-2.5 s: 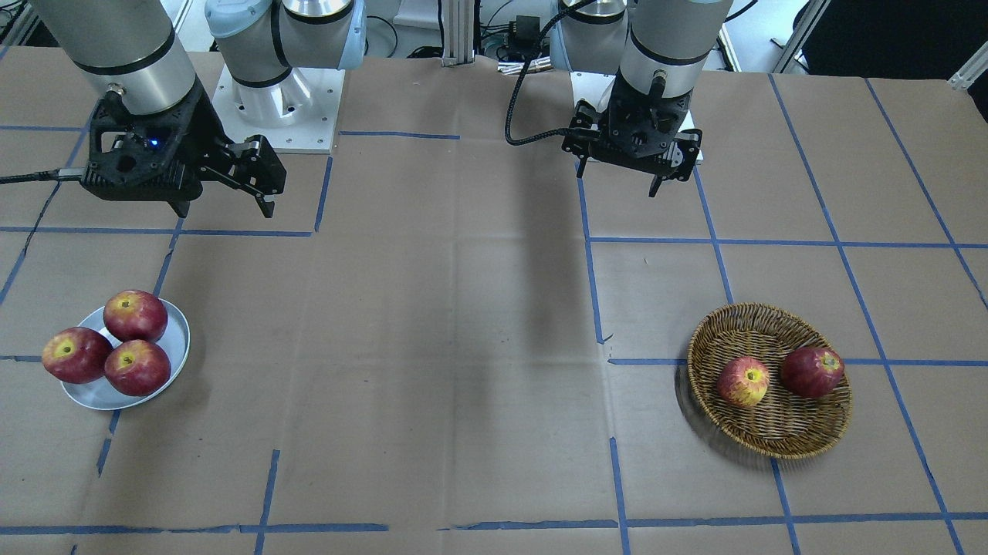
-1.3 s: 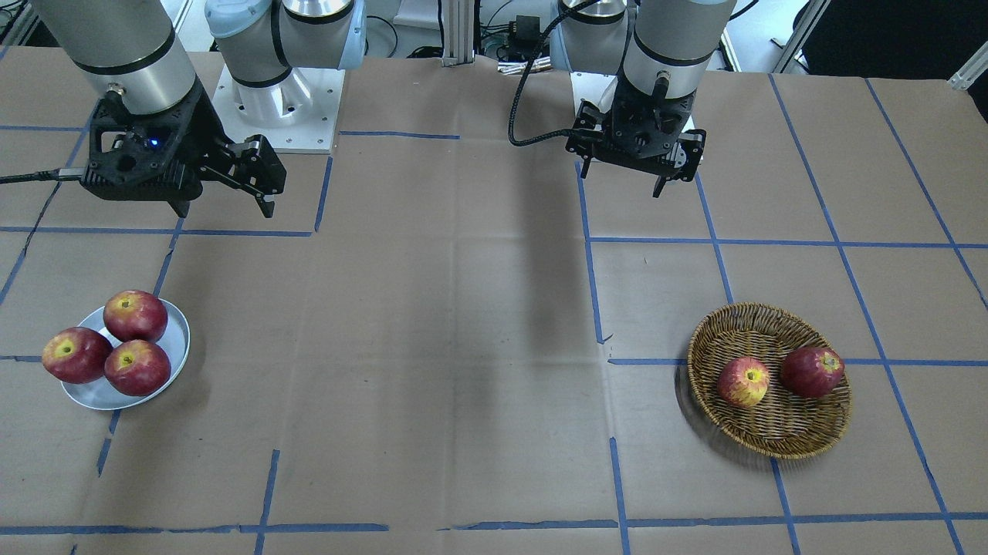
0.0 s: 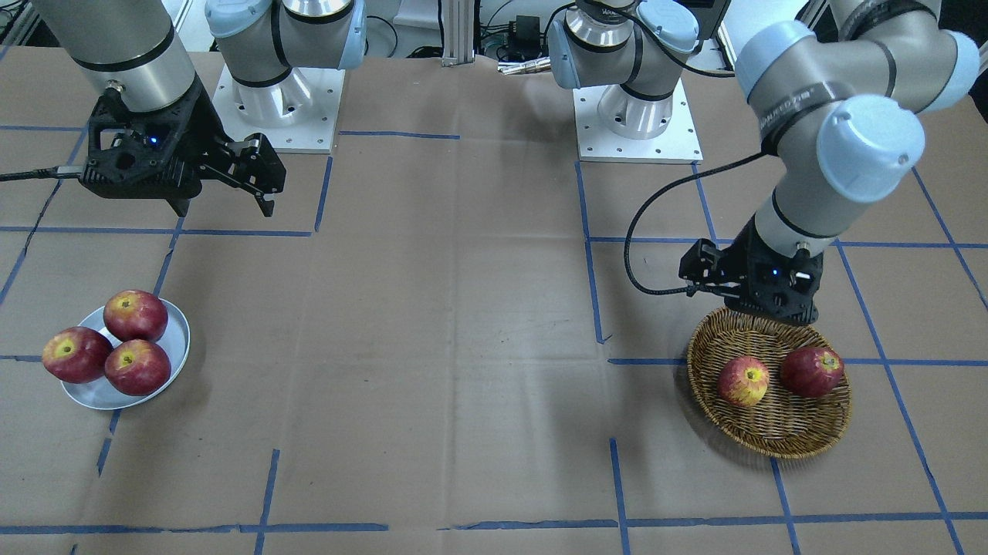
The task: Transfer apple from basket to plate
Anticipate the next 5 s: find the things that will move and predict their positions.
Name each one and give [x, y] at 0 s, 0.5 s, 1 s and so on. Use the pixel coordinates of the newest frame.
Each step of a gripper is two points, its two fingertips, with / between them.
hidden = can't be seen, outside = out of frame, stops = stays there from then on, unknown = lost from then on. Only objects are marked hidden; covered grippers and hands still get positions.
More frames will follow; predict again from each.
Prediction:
red-yellow apple: [744, 381] [744, 381] [744, 381] [731, 383] [719, 386] [707, 388] hidden hidden hidden [454, 364] [454, 364]
robot's left gripper: [755, 305]/[691, 288] [776, 380]/[716, 359] [774, 395]/[717, 377] [762, 395]/[714, 379] [755, 396]/[723, 385] [708, 390]/[674, 382] [571, 371]/[537, 366] [476, 361]/[444, 357] [464, 366]/[433, 362] [466, 369]/[431, 364] [478, 362]/[421, 353]

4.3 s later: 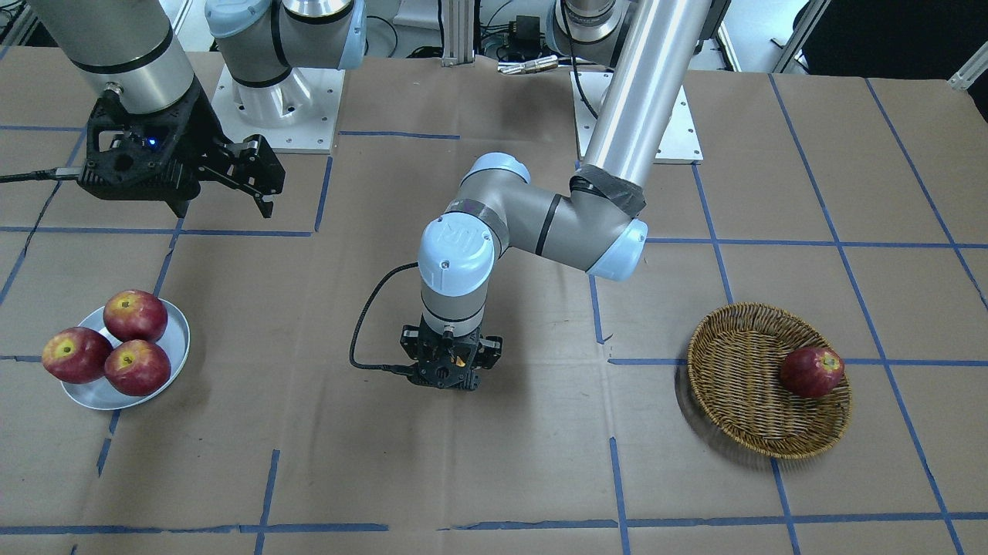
red-yellow apple: [454, 364] [454, 364] [454, 364] [454, 364] [454, 364] [454, 364] [454, 364] [454, 364] [454, 364] [431, 358] [328, 343]
robot's left gripper: [464, 369]/[433, 364] [476, 367]/[420, 359] [507, 333]/[445, 323] [599, 246]/[532, 232] [648, 172]/[578, 159] stops
robot's right gripper: [267, 212]/[189, 212] [267, 212]/[190, 211] [268, 212]/[191, 211] [270, 211]/[193, 211] [307, 235]/[232, 232] [409, 281]/[340, 276] [465, 327]/[403, 321] [482, 361]/[426, 357] [478, 370]/[427, 365] [463, 368]/[430, 364] [364, 349]/[328, 344]

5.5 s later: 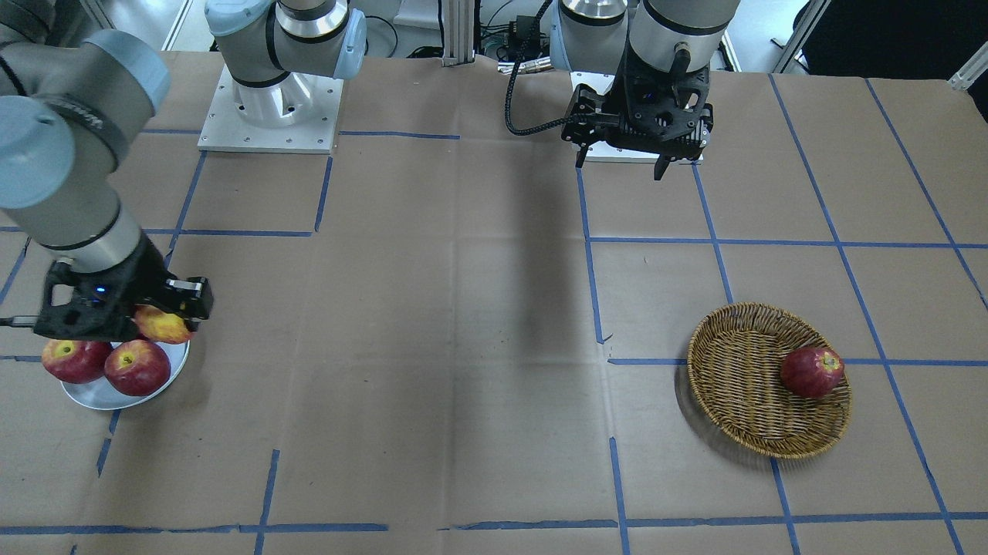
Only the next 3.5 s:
red-yellow apple: [161, 322] [103, 315] [67, 313] [86, 327] [95, 332] stops
robot's right gripper: [203, 325]/[164, 324] [100, 312]/[62, 312] [105, 325]/[69, 326] [121, 338]/[84, 340] [113, 335]/[45, 338] [112, 291]/[35, 295] [218, 216]/[140, 215] [265, 201]/[188, 200]

